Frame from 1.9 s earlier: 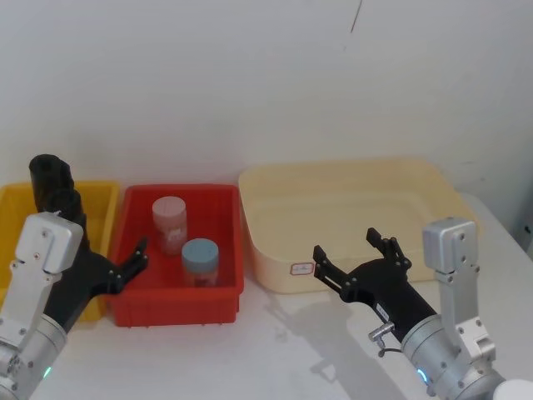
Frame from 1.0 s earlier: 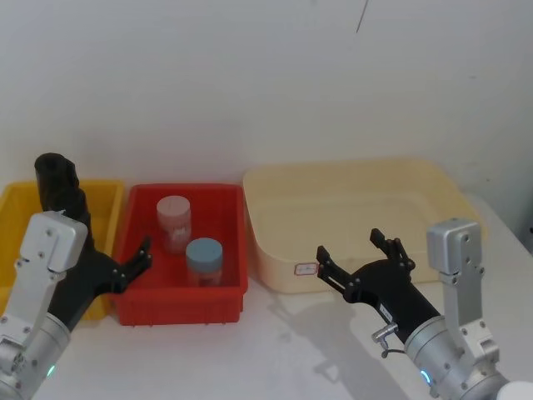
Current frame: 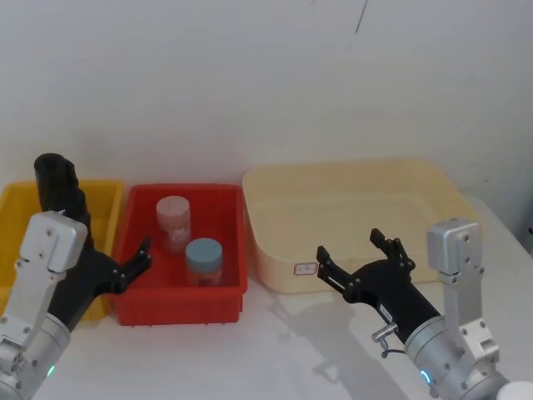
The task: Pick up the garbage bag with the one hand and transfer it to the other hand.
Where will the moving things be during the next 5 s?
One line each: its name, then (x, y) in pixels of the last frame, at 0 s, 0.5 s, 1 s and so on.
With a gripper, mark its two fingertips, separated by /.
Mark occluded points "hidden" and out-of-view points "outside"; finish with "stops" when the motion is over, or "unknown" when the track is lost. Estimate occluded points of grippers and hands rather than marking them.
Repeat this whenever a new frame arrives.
black garbage bag roll: (72, 236) (72, 236) (72, 236) (72, 236) (72, 236) (72, 236) (75, 235) (77, 220) (77, 191) (86, 131) (132, 126)
robot's left gripper: (91, 214)/(149, 238) (70, 224)/(129, 249) (26, 225)/(88, 246) (17, 216)/(77, 233) (43, 211)/(97, 229) (61, 209)/(109, 227) (76, 211)/(102, 222) (80, 209)/(100, 217) (78, 154)/(98, 163) (83, 90)/(105, 100) (134, 92)/(154, 101)
robot's right gripper: (317, 246)/(368, 227) (317, 246)/(368, 227) (317, 246)/(368, 227) (317, 246)/(368, 227) (317, 246)/(368, 227) (317, 246)/(368, 227) (317, 246)/(368, 227) (317, 246)/(368, 227) (317, 246)/(368, 227) (316, 235)/(368, 217) (297, 194)/(347, 172)

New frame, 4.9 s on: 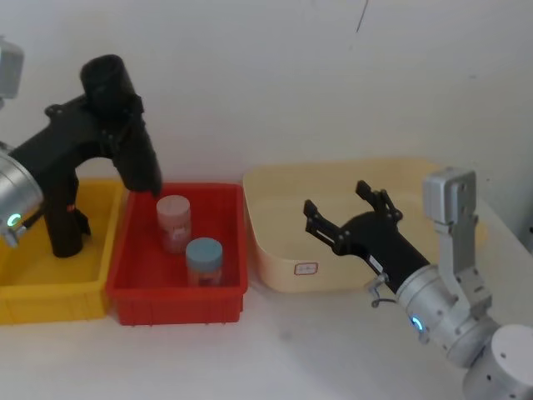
black garbage bag roll: (122, 124) (169, 132) (212, 140) (241, 151) (254, 159) (264, 169) (266, 175) (266, 175) (279, 165) (291, 155) (297, 187)
robot's left gripper: (123, 90)/(142, 99) (176, 98)/(194, 107) (218, 107)/(234, 117) (252, 119)/(266, 130) (269, 128)/(282, 141) (282, 137)/(294, 151) (287, 141)/(298, 155) (288, 141)/(301, 157) (276, 132)/(302, 164) (225, 116)/(260, 149) (160, 110)/(202, 136)
robot's right gripper: (303, 199)/(354, 179) (267, 194)/(313, 166) (241, 206)/(283, 172) (242, 198)/(284, 167) (240, 196)/(281, 173) (232, 195)/(271, 177) (235, 190)/(260, 179) (235, 189)/(257, 180) (247, 177)/(270, 169) (264, 167)/(287, 160) (277, 156)/(301, 148)

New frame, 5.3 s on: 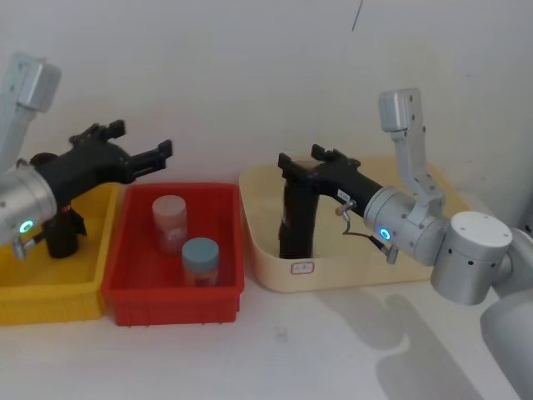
black garbage bag roll: (300, 212) (319, 212) (344, 234) (365, 253) stops
robot's left gripper: (130, 123)/(176, 145) (104, 137)/(152, 155) (96, 142)/(144, 159) stops
robot's right gripper: (282, 153)/(312, 144) (294, 138)/(339, 126) (302, 102)/(349, 89) (282, 112)/(327, 93) (239, 169)/(278, 140) (188, 216)/(221, 173) (161, 236)/(189, 187) (162, 240)/(185, 190) (166, 242)/(187, 194) (171, 248)/(192, 203) (177, 262)/(195, 217)

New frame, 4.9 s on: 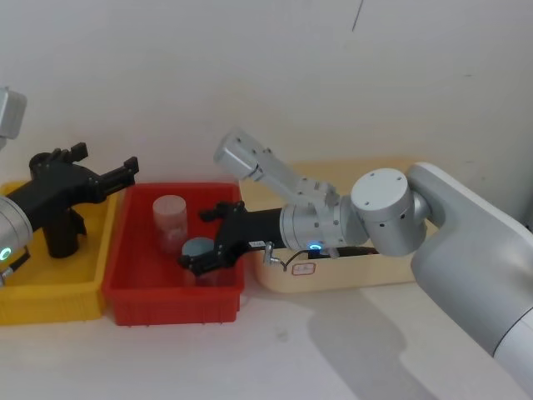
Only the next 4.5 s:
clear jar with blue lid: (202, 265) (202, 265) (202, 265) (203, 260) (213, 235) (229, 198) (256, 165) (287, 230) (297, 239) (296, 238)
robot's right gripper: (176, 259)/(195, 214) (178, 268)/(196, 223) (180, 269)/(197, 227) (184, 261)/(197, 232) (182, 233)/(197, 205) (200, 181)/(218, 157) (241, 149)/(262, 129) (270, 142)/(304, 118) (268, 146)/(309, 122) (248, 157)/(293, 132)

